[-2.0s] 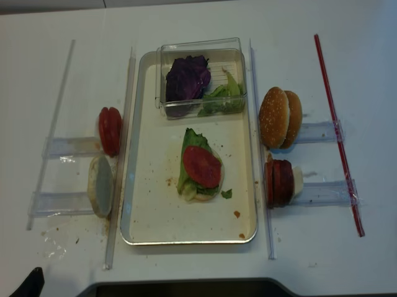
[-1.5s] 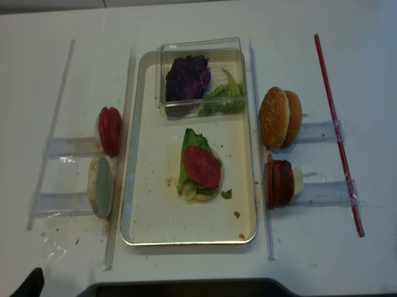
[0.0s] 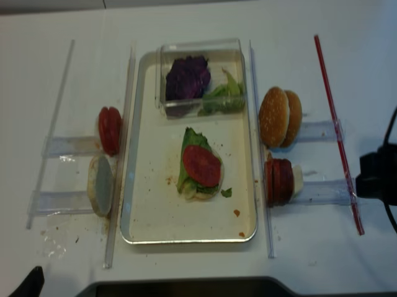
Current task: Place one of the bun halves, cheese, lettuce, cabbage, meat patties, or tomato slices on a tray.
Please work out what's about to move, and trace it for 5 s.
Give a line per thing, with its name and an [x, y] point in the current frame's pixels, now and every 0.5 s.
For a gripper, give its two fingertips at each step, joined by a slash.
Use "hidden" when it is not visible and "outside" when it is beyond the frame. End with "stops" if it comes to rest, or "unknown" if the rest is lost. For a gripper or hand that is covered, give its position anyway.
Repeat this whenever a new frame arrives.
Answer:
right gripper: [386, 203]/[396, 212] [326, 200]/[374, 206] [295, 194]/[347, 197] [271, 186]/[318, 186] [255, 183]/[298, 181] [251, 186]/[293, 184] [247, 189]/[288, 187] [249, 186]/[285, 184] [251, 183]/[283, 182] [253, 185]/[278, 183] [261, 182]/[273, 182]

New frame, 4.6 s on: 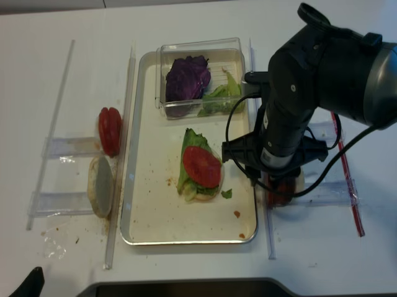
round pink meat slice: [269, 184] [269, 184] [269, 184] [270, 185] [271, 187] [272, 188] [273, 188] [270, 188] [242, 169] [208, 163] [198, 164]
right gripper: [254, 186]/[277, 184] [262, 182]/[272, 182] [265, 182]/[272, 182] [267, 183]/[274, 183] [268, 184]/[275, 184] [270, 185]/[276, 185] [271, 185]/[278, 185] [269, 184]/[276, 184] [241, 166]/[247, 168] [207, 161]/[213, 163] [197, 162]/[203, 164]

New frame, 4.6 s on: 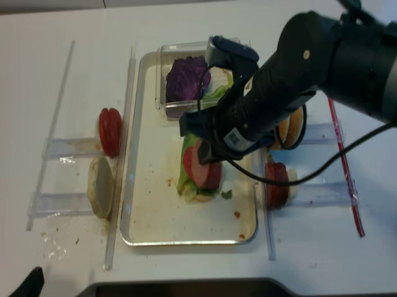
round pink meat slice: [201, 163] [197, 164] [193, 164] [192, 165] [197, 162] [199, 163] stops
right gripper: [200, 161]/[207, 163] [197, 162]/[203, 164] [193, 163]/[199, 165] [193, 164]/[199, 166] [198, 161]/[205, 163] [197, 162]/[211, 164] [202, 163]/[217, 164] [210, 155]/[230, 154] [221, 147]/[245, 142] [224, 143]/[256, 137] [231, 134]/[263, 130]

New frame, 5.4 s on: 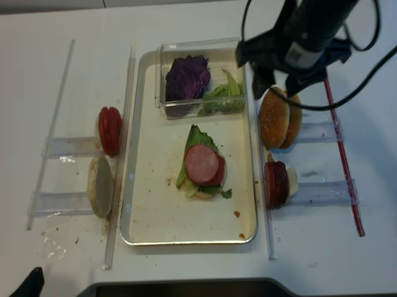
right gripper: [257, 98]/[290, 97] [313, 99]/[347, 99] [352, 110]/[387, 110] [368, 123]/[396, 123] [396, 131]/[396, 131] outside outside outside outside outside outside

